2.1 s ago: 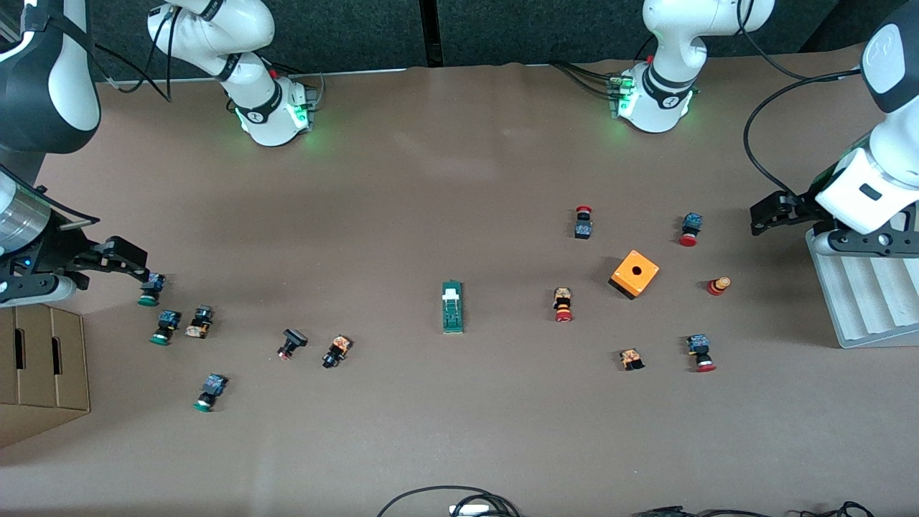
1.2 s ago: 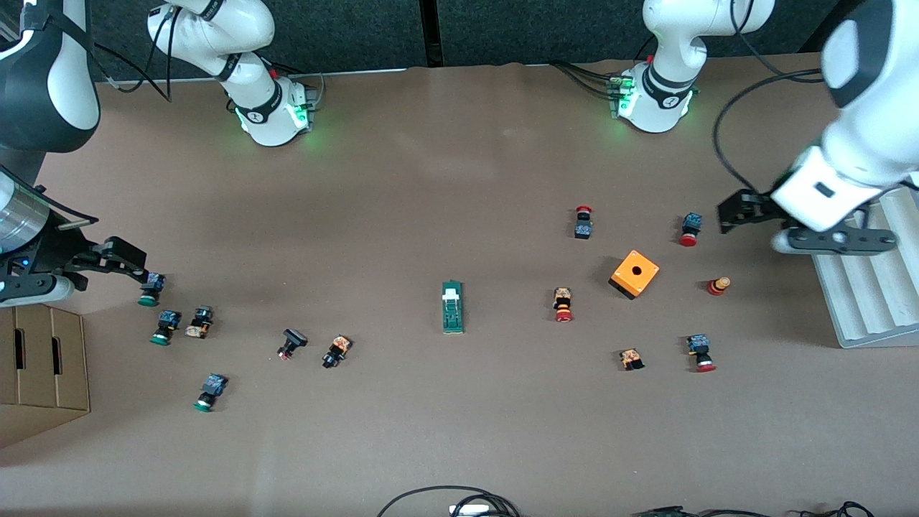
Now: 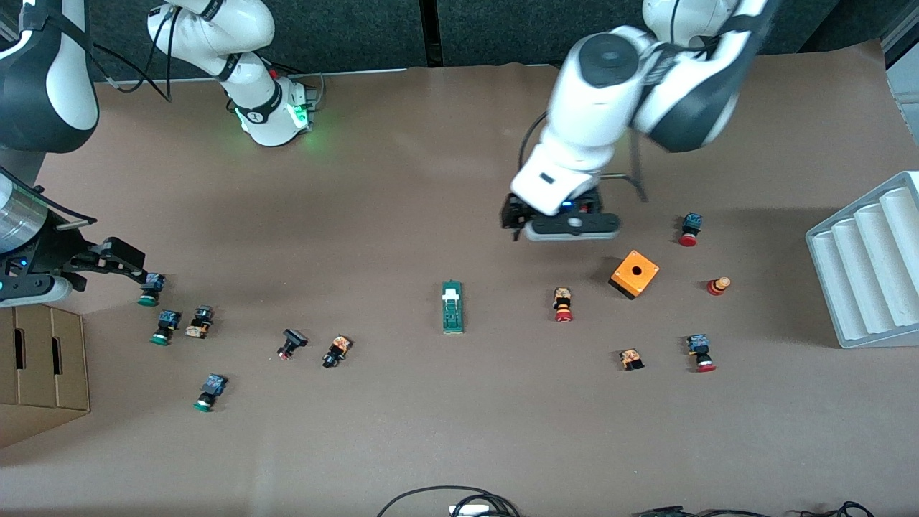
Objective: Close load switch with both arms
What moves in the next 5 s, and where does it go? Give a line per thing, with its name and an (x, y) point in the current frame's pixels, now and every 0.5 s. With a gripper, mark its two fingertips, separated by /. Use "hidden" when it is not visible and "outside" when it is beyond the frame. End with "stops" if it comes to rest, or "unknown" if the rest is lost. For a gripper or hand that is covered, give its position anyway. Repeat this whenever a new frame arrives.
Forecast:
robot's left gripper: (515, 238)/(565, 236) (456, 250)/(501, 242) (437, 265)/(479, 261) (423, 265)/(462, 262) (428, 270)/(465, 266) (432, 276)/(468, 273) stops
robot's right gripper: (87, 287)/(143, 280) (87, 287)/(143, 281) (87, 287)/(143, 281) (87, 287)/(143, 281) (85, 287)/(141, 281) (91, 289)/(146, 283) (105, 291)/(158, 285) (148, 293)/(195, 291) (225, 290)/(267, 303) (310, 290)/(343, 316) (414, 282)/(429, 317)

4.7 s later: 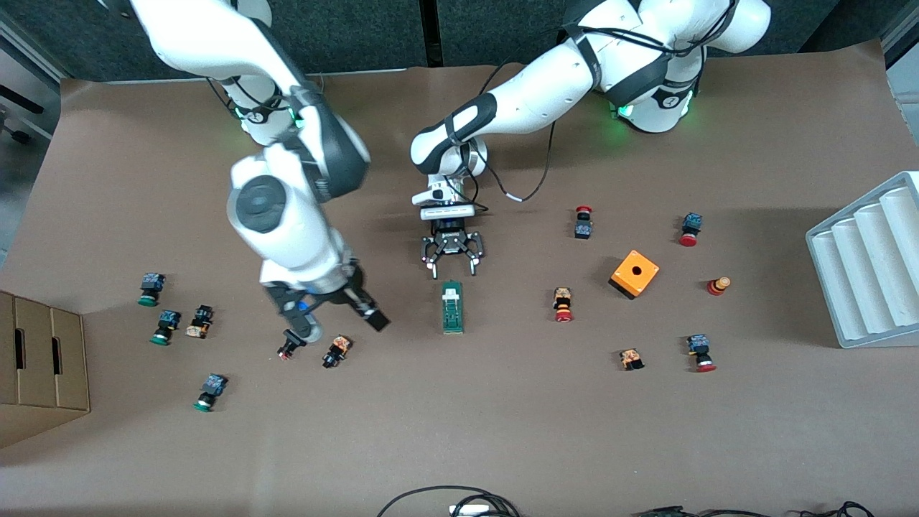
robot's right gripper: (357, 292)/(383, 323) (434, 276)/(444, 313) (447, 269)/(454, 298) (455, 273)/(461, 297) (456, 274)/(462, 294) (450, 283)/(455, 303) (451, 285)/(455, 305) (451, 288)/(455, 306) stops

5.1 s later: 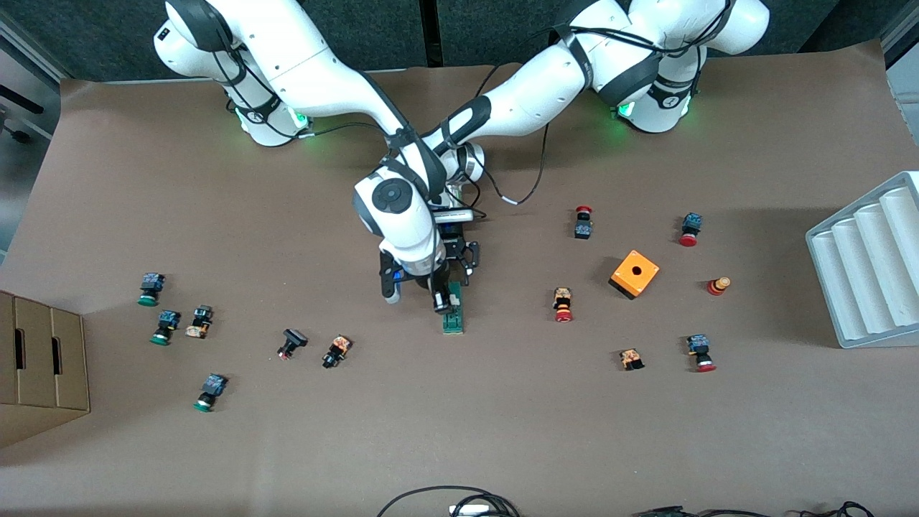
robot's right gripper: (448, 298)/(450, 312) (446, 306)/(447, 319) (449, 308)/(451, 322) (454, 310)/(456, 323) (455, 315)/(456, 328) stops

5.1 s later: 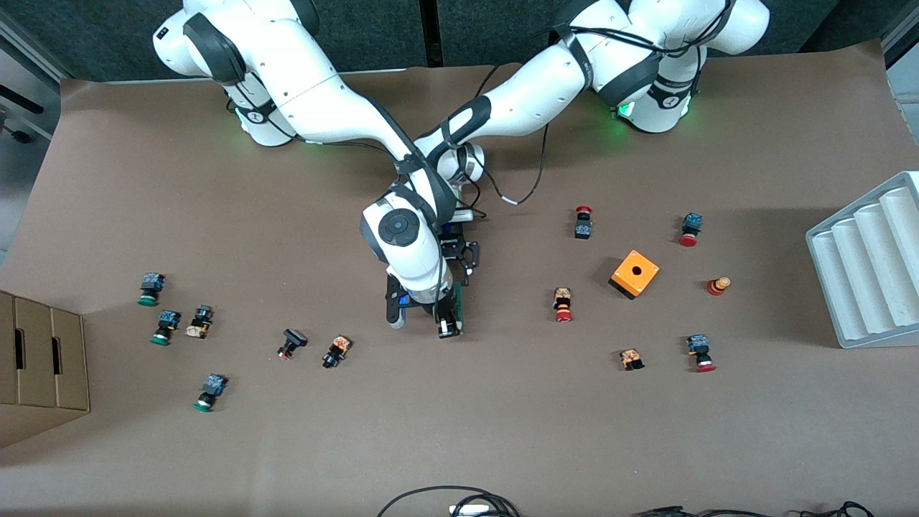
robot's right gripper: (455, 322)/(456, 334) (455, 323)/(456, 335) (455, 324)/(456, 336) (455, 326)/(456, 343) (449, 313)/(454, 350) (404, 287)/(424, 323) (308, 274)/(342, 301) (169, 255)/(213, 262) (98, 242)/(147, 239) (92, 245)/(144, 241) (84, 246)/(137, 243)

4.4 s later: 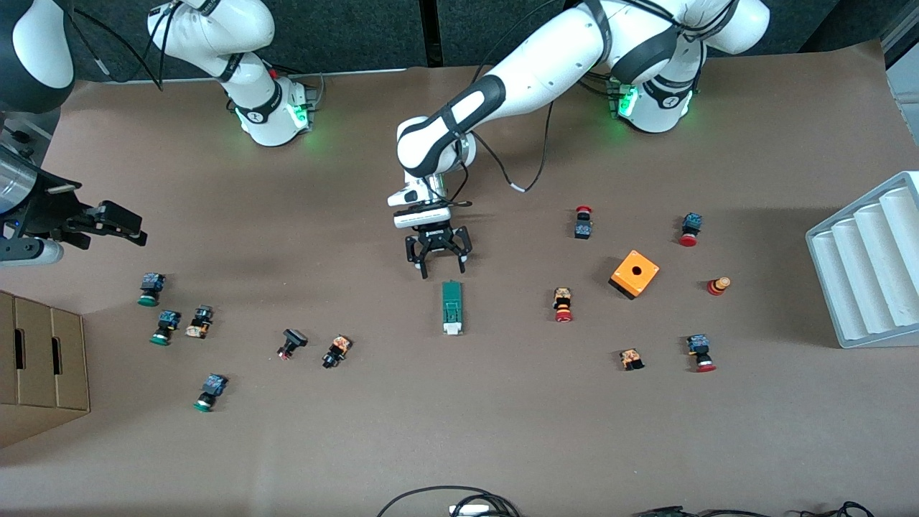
robot's left gripper: (428, 280)/(462, 275) (436, 276)/(470, 275) (450, 262)/(485, 271) (490, 253)/(532, 269) (589, 246)/(641, 263) (683, 257)/(741, 266) (759, 239)/(821, 244) (774, 231)/(834, 233) stops
robot's right gripper: (93, 244)/(144, 241) (88, 246)/(140, 243) (91, 250)/(144, 246) (94, 261)/(147, 257) (96, 263)/(148, 259) (98, 264)/(150, 260) stops

